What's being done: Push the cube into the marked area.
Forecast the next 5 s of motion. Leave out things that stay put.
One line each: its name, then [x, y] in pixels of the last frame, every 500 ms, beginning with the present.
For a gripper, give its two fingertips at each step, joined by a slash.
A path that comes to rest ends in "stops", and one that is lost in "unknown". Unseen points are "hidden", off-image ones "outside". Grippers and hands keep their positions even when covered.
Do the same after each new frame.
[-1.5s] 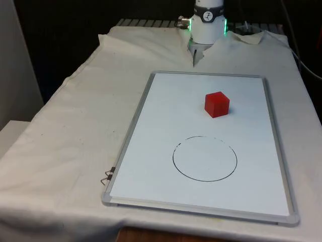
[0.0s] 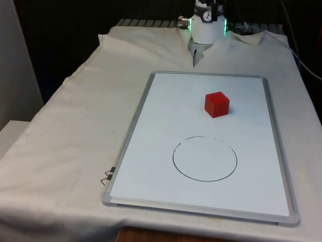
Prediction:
red cube: [217, 104] [217, 104] [217, 104] [217, 104] [217, 104] [217, 107] [217, 108] [216, 112] [217, 118] [218, 125] [219, 130]
black robot gripper: [213, 21]/[216, 21] [220, 40]/[223, 40] [223, 59]/[226, 59] [222, 77]/[225, 77] [221, 94]/[224, 94] [222, 105]/[225, 105] [221, 108]/[224, 108] [215, 109]/[218, 109] [214, 114]/[217, 114] [217, 119]/[220, 119] [220, 124]/[223, 124]

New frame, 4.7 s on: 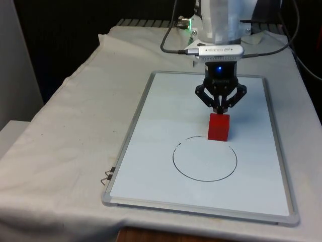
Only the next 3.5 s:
red cube: [219, 127] [220, 133] [220, 140] [220, 147] [220, 149] stops
black robot gripper: [218, 122]/[221, 122] [221, 127]/[224, 127] [223, 135]/[226, 135] [226, 140]/[229, 140] [230, 140]/[233, 140] [232, 130]/[235, 130] [233, 116]/[237, 116] [224, 108]/[227, 108]

